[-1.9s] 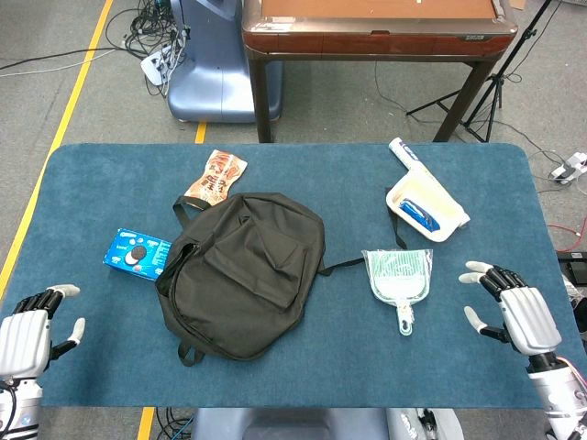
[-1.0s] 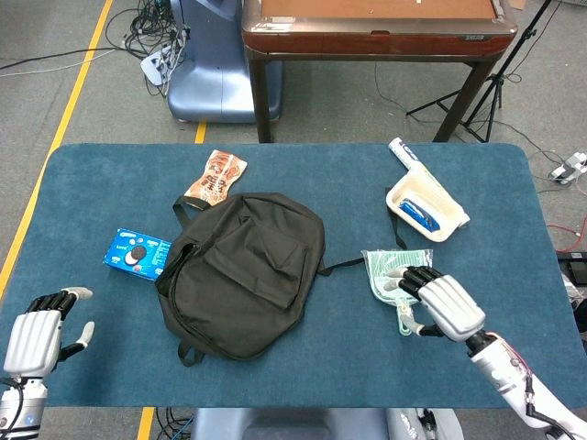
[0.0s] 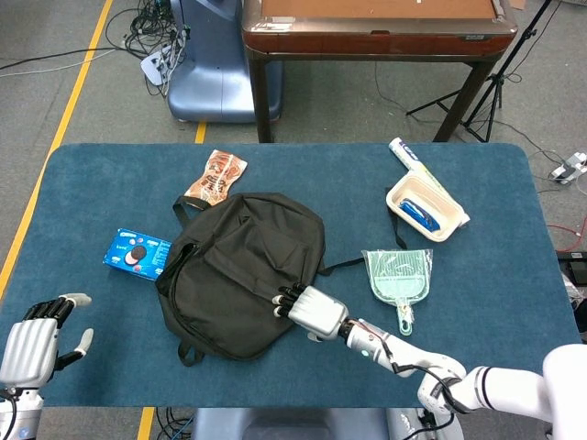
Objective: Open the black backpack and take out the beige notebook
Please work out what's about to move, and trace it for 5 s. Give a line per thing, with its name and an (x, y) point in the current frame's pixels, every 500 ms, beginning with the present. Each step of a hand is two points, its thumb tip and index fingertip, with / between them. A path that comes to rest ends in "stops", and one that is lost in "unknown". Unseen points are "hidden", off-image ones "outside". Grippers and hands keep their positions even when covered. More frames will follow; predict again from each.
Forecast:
black backpack: (241, 275) (242, 275) (248, 275) (269, 273) stops
left robot hand: (90, 330)/(90, 301) (89, 331)/(88, 302) (92, 330)/(91, 300) (95, 330)/(95, 300) (93, 331)/(93, 300) (94, 332)/(94, 302) (95, 333)/(95, 303) (97, 334)/(97, 303) (101, 328)/(102, 298) (138, 312)/(145, 285) (205, 315)/(217, 296)
right robot hand: (309, 335)/(276, 313) (281, 321)/(265, 309) (295, 312)/(285, 303) (329, 301)/(316, 289) (324, 345)/(286, 315) (315, 362)/(269, 325) (305, 354)/(263, 314) (299, 340)/(262, 300) (289, 319)/(272, 302) (292, 268)/(289, 256) (303, 237)/(305, 227)

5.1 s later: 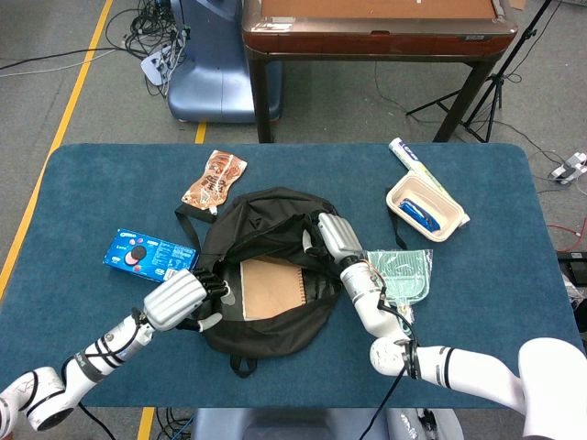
beige spiral notebook: (272, 286) (272, 286) (272, 286) (272, 286) (273, 286) (281, 283) (285, 280) (278, 284) (256, 289) (210, 274) (183, 254)
left robot hand: (220, 316)/(232, 300) (227, 311)/(243, 295) (232, 310)/(263, 292) (239, 309)/(272, 290) (246, 307)/(277, 287) (253, 304)/(279, 284) (261, 300)/(277, 287) (262, 294)/(270, 283) (236, 285)/(247, 278) (187, 271)/(201, 263) (160, 253)/(173, 243)
right robot hand: (305, 232)/(308, 223) (305, 235)/(307, 225) (306, 233)/(308, 223) (308, 231)/(310, 222) (310, 230)/(312, 221) (313, 228)/(316, 219) (318, 224)/(321, 215) (320, 227)/(322, 217) (317, 235)/(318, 223) (303, 265)/(295, 236) (303, 316)/(277, 258)

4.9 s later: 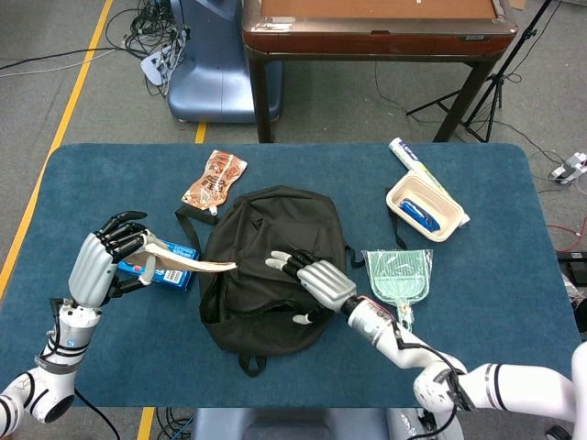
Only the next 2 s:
beige spiral notebook: (178, 257) (204, 241) (235, 257) (243, 280) (247, 282)
left robot hand: (152, 257)/(166, 247) (189, 239)/(199, 230) (228, 253)/(234, 241) (226, 294)/(241, 248) (152, 281)/(152, 229)
right robot hand: (294, 319)/(267, 262) (338, 306)/(318, 240) (365, 291)/(354, 224) (377, 285)/(369, 216) (413, 277)/(412, 215)

